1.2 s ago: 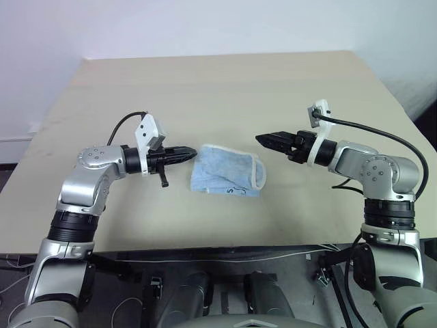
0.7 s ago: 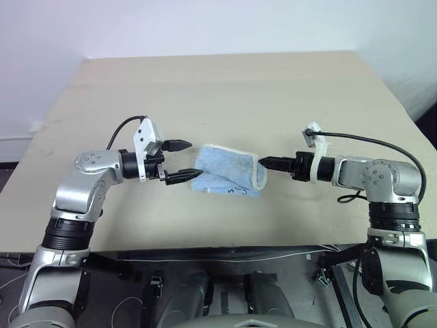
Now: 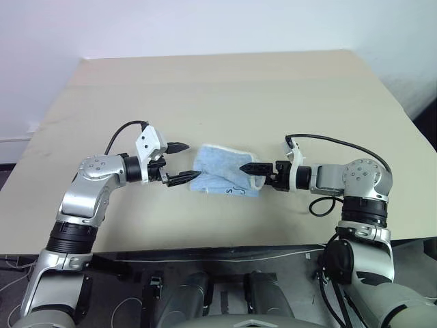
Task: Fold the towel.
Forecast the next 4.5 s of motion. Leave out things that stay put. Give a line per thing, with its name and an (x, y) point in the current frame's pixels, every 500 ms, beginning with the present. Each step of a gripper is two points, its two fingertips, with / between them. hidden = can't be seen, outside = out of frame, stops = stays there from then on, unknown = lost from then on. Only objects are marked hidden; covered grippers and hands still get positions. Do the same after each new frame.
light blue towel: (227, 171) (227, 170) (271, 137) (323, 108) (355, 125) (368, 134) (367, 136) (367, 138) stops
left gripper: (190, 146)/(201, 172) (193, 149)/(205, 174) (196, 151)/(207, 176) (198, 153)/(208, 177) (198, 154)/(209, 178) (203, 151)/(215, 174) stops
right gripper: (239, 168)/(243, 171) (241, 172)/(244, 174) (284, 137)/(285, 140) (333, 107)/(333, 111) (365, 135)/(363, 137) (378, 150)/(376, 151) (378, 146)/(376, 148) (378, 142)/(376, 145) (398, 144)/(392, 157) (390, 123)/(370, 138)

